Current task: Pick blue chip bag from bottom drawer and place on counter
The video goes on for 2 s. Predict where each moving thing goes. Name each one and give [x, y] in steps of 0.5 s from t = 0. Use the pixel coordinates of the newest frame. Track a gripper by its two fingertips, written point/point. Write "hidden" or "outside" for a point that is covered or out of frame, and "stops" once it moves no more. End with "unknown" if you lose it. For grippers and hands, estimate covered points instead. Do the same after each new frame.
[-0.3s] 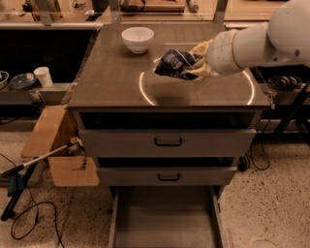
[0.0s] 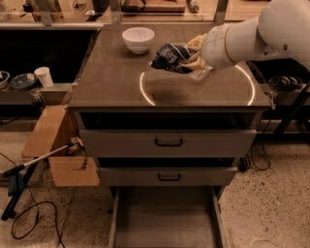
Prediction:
blue chip bag: [173, 59] [172, 56] [172, 60] [173, 66] [174, 72]
robot gripper with yellow fingers: [184, 46]/[180, 64] [182, 44]/[178, 62] [183, 37]/[178, 68] [184, 26]/[180, 79] [186, 15]/[181, 89]

